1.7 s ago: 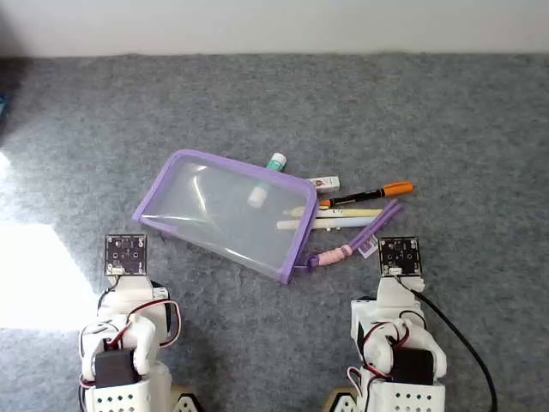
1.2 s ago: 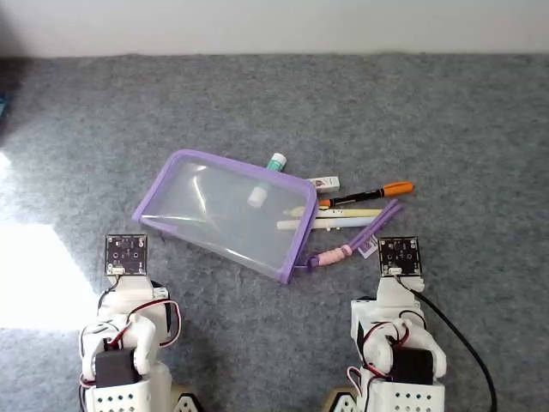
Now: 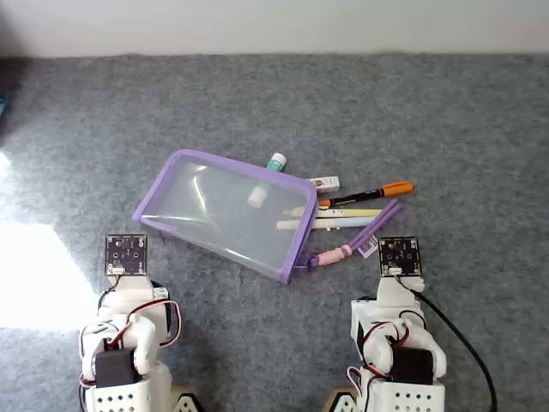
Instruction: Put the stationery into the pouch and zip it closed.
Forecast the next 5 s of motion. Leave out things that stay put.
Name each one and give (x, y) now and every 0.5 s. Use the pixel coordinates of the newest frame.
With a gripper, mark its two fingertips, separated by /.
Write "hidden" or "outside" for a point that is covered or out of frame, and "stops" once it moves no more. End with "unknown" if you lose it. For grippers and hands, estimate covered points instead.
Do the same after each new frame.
left gripper: (134, 276)/(142, 276) (134, 276)/(142, 276) (134, 275)/(142, 275) (134, 275)/(142, 275) (134, 275)/(142, 275) (134, 275)/(142, 275) (134, 275)/(142, 275) (134, 275)/(142, 275) (137, 275)/(146, 275) (146, 274)/(154, 275) (153, 274)/(160, 275)
right gripper: (383, 283)/(391, 283) (367, 277)/(376, 270) (351, 270)/(361, 256) (334, 265)/(346, 244) (316, 265)/(332, 237) (312, 262)/(326, 241) (310, 258)/(317, 248) (297, 262)/(304, 252) (289, 266)/(296, 256) (290, 269)/(297, 260) (289, 271)/(296, 262)

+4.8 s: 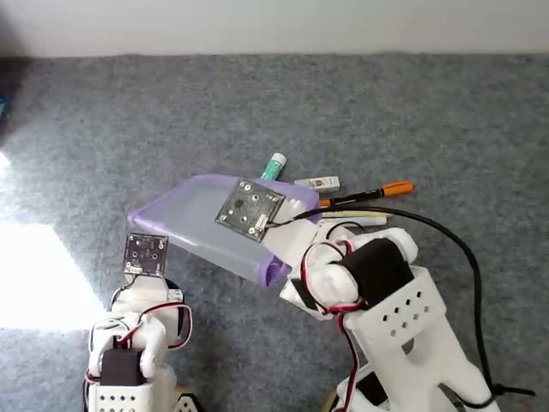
translucent purple zipper pouch: (228, 223) (226, 224) (223, 223) (218, 220) (217, 216) (218, 216) (218, 218) (229, 219) (247, 220) (257, 222) (236, 226)
green and white glue stick: (267, 179) (267, 179) (267, 179) (267, 179) (267, 179) (267, 179) (267, 179) (273, 183) (284, 188) (293, 192) (294, 193)
left gripper: (152, 274)/(160, 275) (145, 261)/(153, 261) (132, 239)/(141, 239) (171, 257)/(223, 270) (192, 257)/(242, 272) (198, 257)/(244, 271) (202, 258)/(244, 271) (197, 256)/(229, 266) (186, 253)/(205, 257) (174, 250)/(182, 251) (160, 254)/(167, 255)
right gripper: (290, 271)/(297, 262) (284, 272)/(291, 263) (276, 274)/(283, 264) (259, 271)/(266, 262) (256, 268)/(263, 259) (258, 269)/(265, 259) (259, 270)/(266, 260) (263, 274)/(270, 265) (269, 280)/(276, 271) (278, 282)/(285, 274) (302, 272)/(309, 265)

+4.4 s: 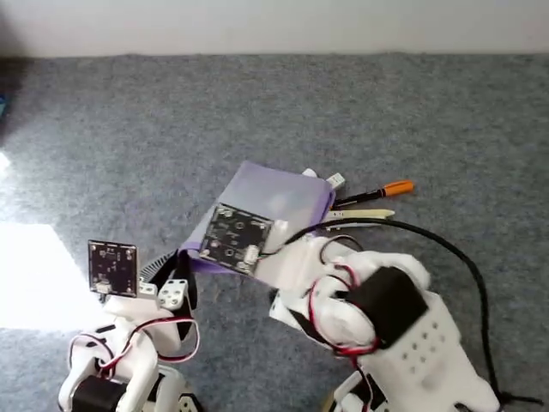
translucent purple zipper pouch: (261, 221) (240, 225) (225, 230) (229, 230) (224, 230) (216, 241) (206, 237) (197, 231) stops
left gripper: (177, 250)/(185, 251) (162, 253)/(170, 254) (152, 253)/(164, 257) (159, 242)/(188, 255) (164, 237)/(176, 248) (154, 245)/(164, 256) (148, 241)/(155, 247) (141, 239)/(149, 245) stops
right gripper: (274, 284)/(280, 276) (297, 274)/(304, 266) (316, 266)/(323, 259) (315, 265)/(322, 259) (320, 262)/(329, 254) (350, 242)/(370, 230) (390, 232)/(420, 216) (368, 216)/(388, 193) (337, 213)/(352, 182) (320, 217)/(333, 181) (323, 212)/(332, 183)

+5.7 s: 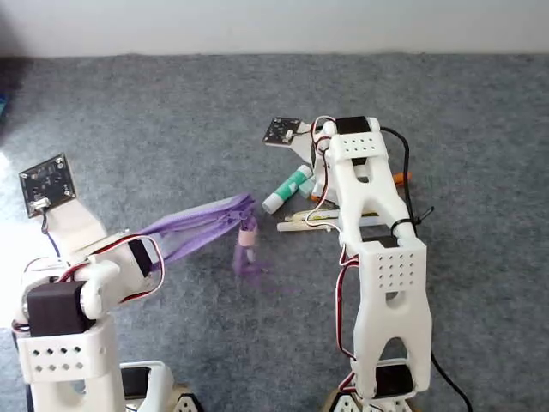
orange and black marker: (361, 188) (367, 197) (392, 197) (409, 190) (353, 235) (244, 207) (154, 184) (140, 181) (148, 202) (155, 222) (163, 243)
right gripper: (331, 197)/(335, 188) (335, 199)/(340, 191) (356, 185)/(361, 177) (379, 155)/(388, 149) (335, 195)/(348, 188) (220, 171)/(235, 160) (124, 152)/(141, 138) (105, 154)/(122, 142) (174, 167)/(196, 154) (244, 179)/(270, 167) (314, 191)/(344, 179)

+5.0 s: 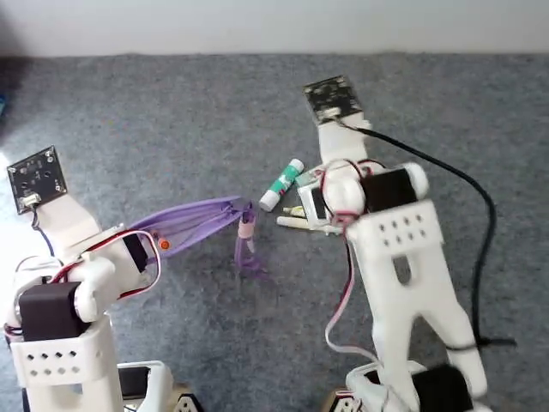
yellow pen: (339, 219) (339, 219) (339, 219) (337, 219) (336, 222) (335, 227) (355, 213) (365, 205) (333, 220) (232, 179) (168, 167)
cream and pale blue pen: (332, 227) (332, 227) (332, 227) (331, 227) (328, 234) (325, 242) (326, 242) (326, 242) (326, 242) hidden hidden
right gripper: (314, 191)/(344, 179) (303, 200)/(330, 183) (291, 209)/(315, 188) (286, 214)/(307, 194) (294, 216)/(309, 203) (306, 219)/(313, 211) (328, 195)/(336, 188) (340, 180)/(350, 173) (314, 204)/(331, 192) (217, 158)/(237, 151) (145, 150)/(166, 142)

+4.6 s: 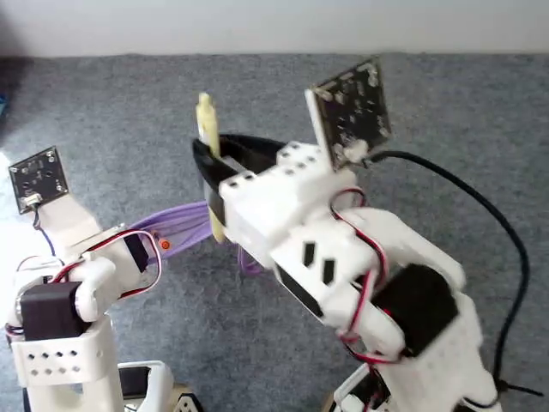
orange and black marker: (163, 243) (163, 243) (168, 235) (173, 227) (180, 224) stops
yellow pen: (212, 167) (157, 167) (166, 182) (174, 197) (185, 212) (188, 233) (180, 230) stops
cream and pale blue pen: hidden hidden hidden (326, 242) (326, 242) (326, 242) (326, 242) (326, 242) (326, 242) (326, 245) (324, 259)
right gripper: (198, 146)/(219, 140) (132, 151)/(153, 142) (140, 166)/(158, 155) (148, 182)/(164, 168) (166, 201)/(184, 179) (225, 226)/(253, 192) (308, 185)/(338, 176) (296, 204)/(323, 190) (284, 223)/(308, 204) (283, 238)/(302, 217) (292, 238)/(300, 229)

